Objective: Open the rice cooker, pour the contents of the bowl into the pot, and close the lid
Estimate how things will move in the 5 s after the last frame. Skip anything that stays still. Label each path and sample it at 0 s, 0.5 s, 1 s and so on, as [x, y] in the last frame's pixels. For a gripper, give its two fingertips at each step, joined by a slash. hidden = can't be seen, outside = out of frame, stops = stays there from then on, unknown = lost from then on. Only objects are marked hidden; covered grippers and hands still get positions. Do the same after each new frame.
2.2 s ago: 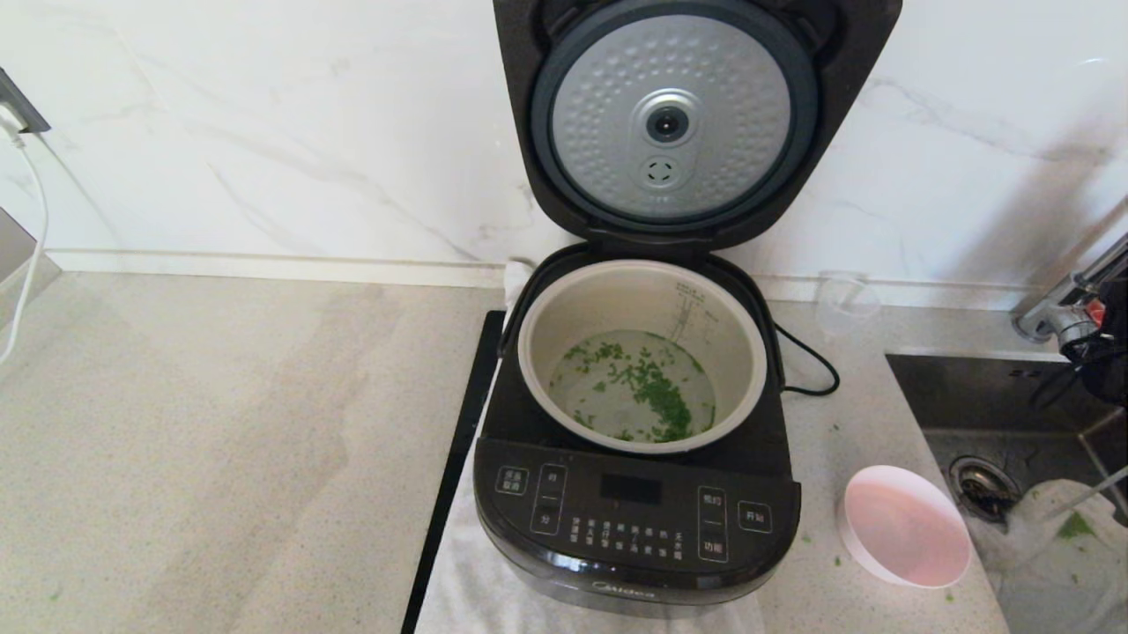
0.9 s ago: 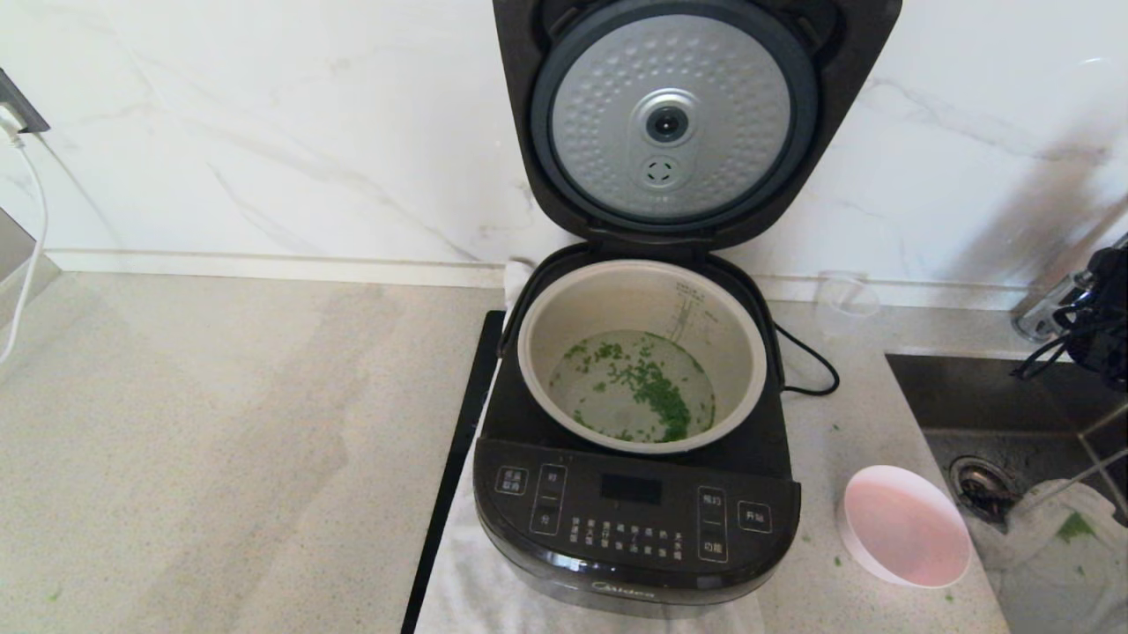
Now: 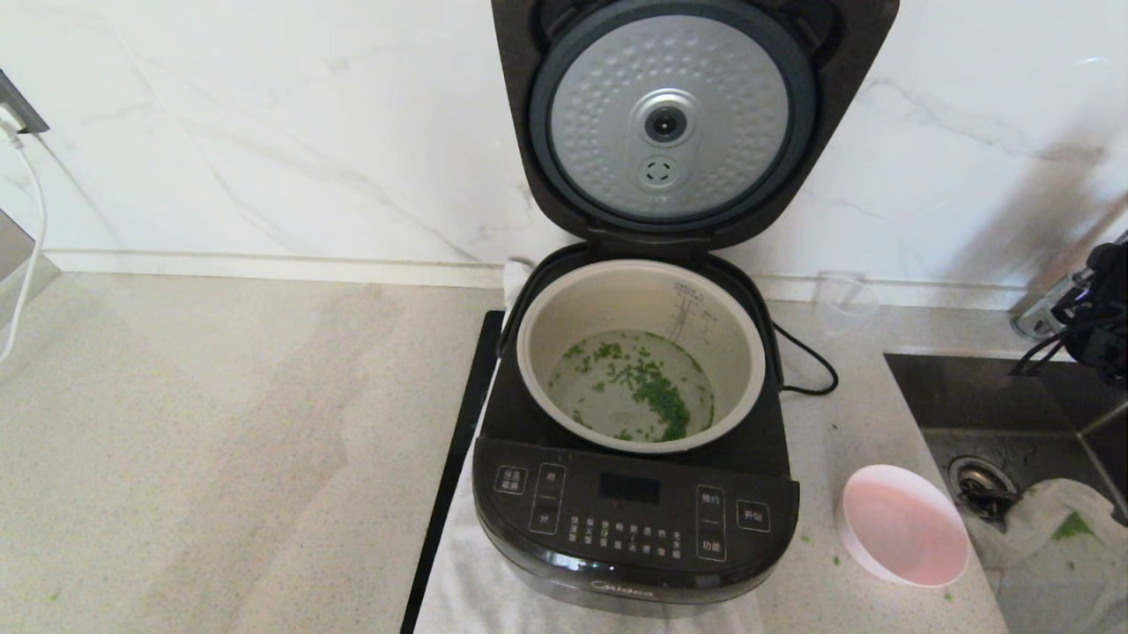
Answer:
black rice cooker lid: [682, 95] [682, 95] [682, 95] [682, 95] [682, 95] [682, 95] [682, 95] [682, 95] [682, 97] [682, 115] [672, 188]
robot's right gripper: outside [1118, 309]/[1120, 310] [1113, 296]/[1115, 297] [1047, 219]/[1049, 220] [970, 105]/[971, 106] [927, 28]/[927, 30] [862, 2]/[862, 4] [834, 5]/[834, 6] [819, 12]/[818, 14] [822, 40]/[821, 43] [800, 128]/[800, 130]

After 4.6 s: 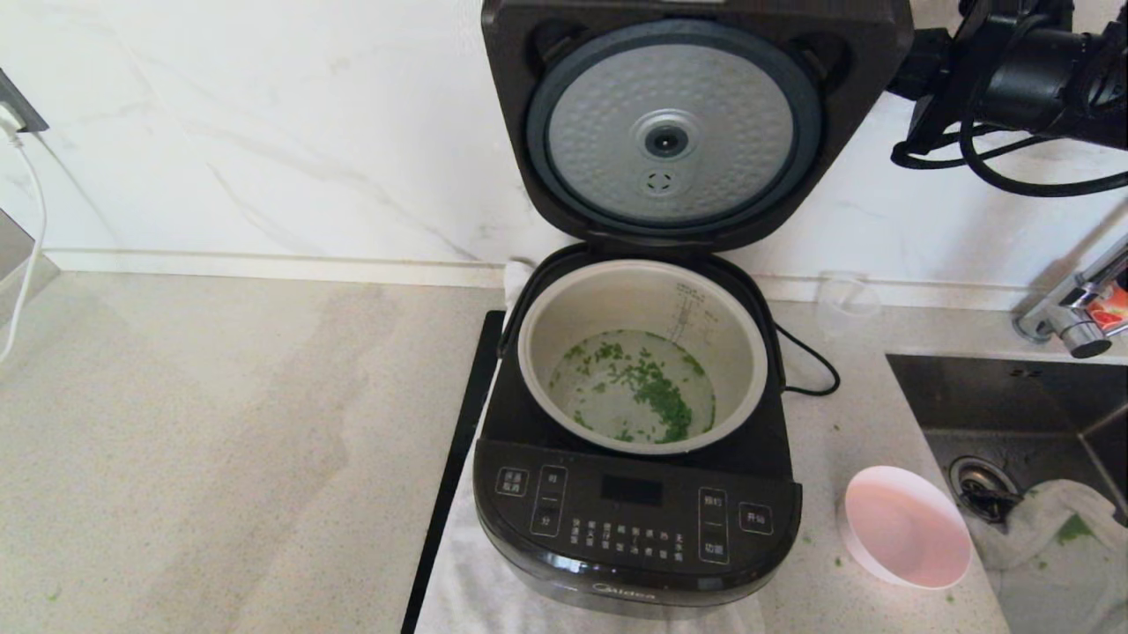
black rice cooker lid: [682, 118] [670, 206] [657, 293] [651, 320] [646, 338] [641, 354] stops
robot's right gripper: [820, 56]/[820, 58] [790, 148]/[790, 150] [756, 242]/[756, 244] [745, 360]/[745, 361] [724, 412]/[725, 413] [748, 362]/[748, 363] [855, 198]/[855, 200] [940, 184]/[941, 185] [928, 280]/[930, 280] [892, 517]/[894, 517] [820, 586]/[822, 585]

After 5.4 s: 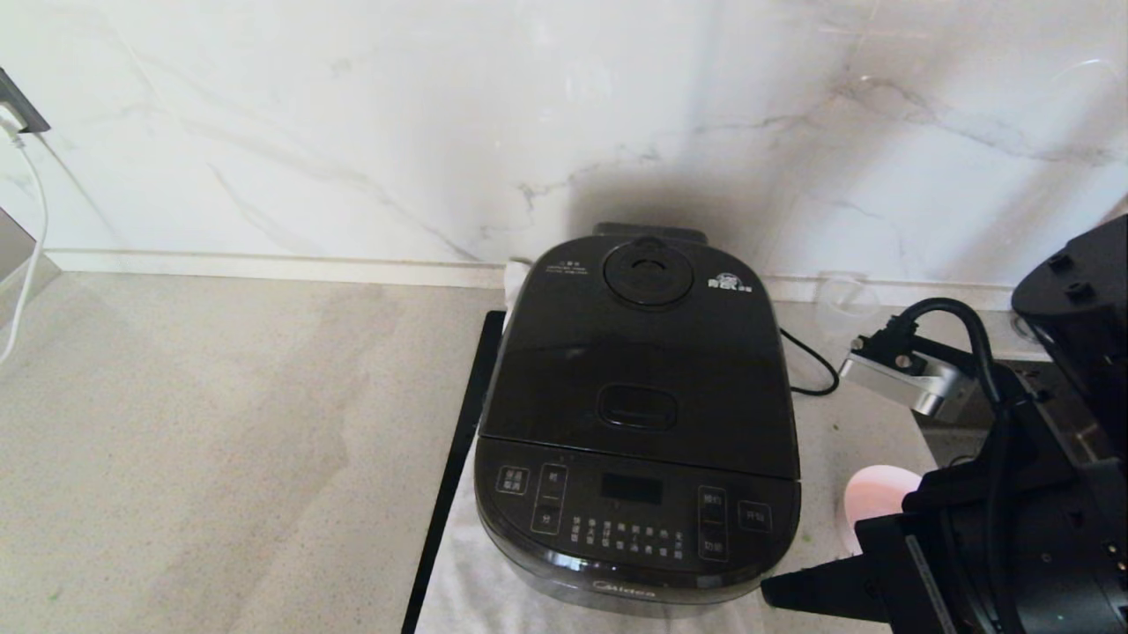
robot's right gripper: [773, 593]/[774, 593] [757, 604]/[758, 604] [757, 581]/[759, 580] [772, 538]/[773, 538] [780, 513]/[782, 513] [766, 516]/[768, 516] [763, 508]/[765, 508] [759, 526]/[760, 526] stops

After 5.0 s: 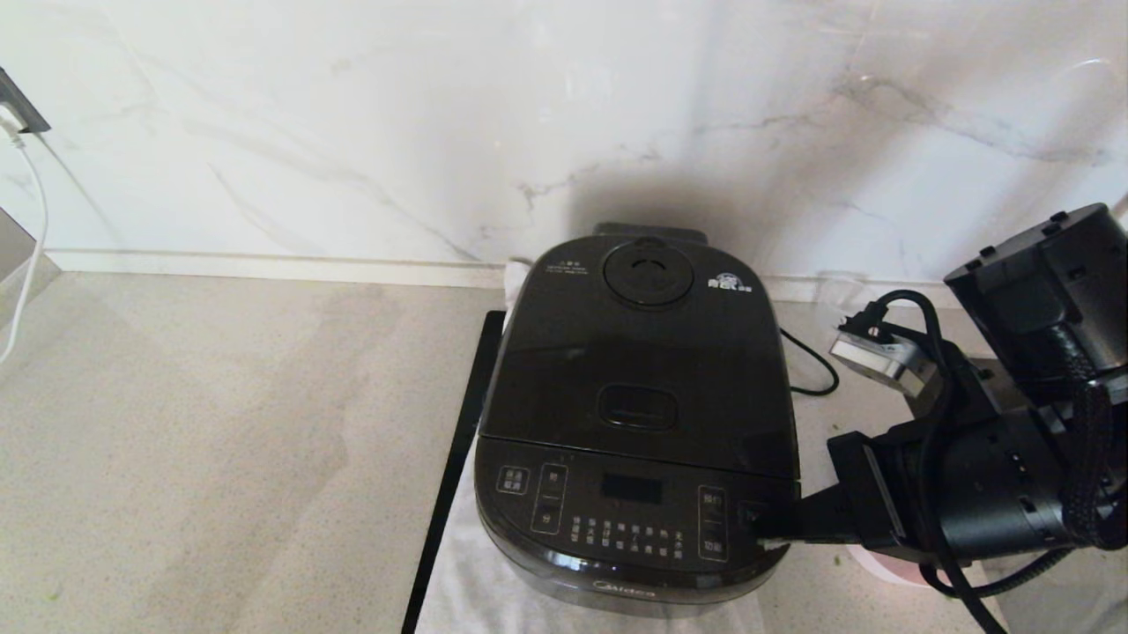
robot's right gripper: [764, 529]/[765, 530] [765, 526]/[767, 526] [769, 520]/[770, 521] [760, 514]/[762, 515] [775, 485]/[776, 486] [871, 350]/[872, 351] outside outside outside outside outside

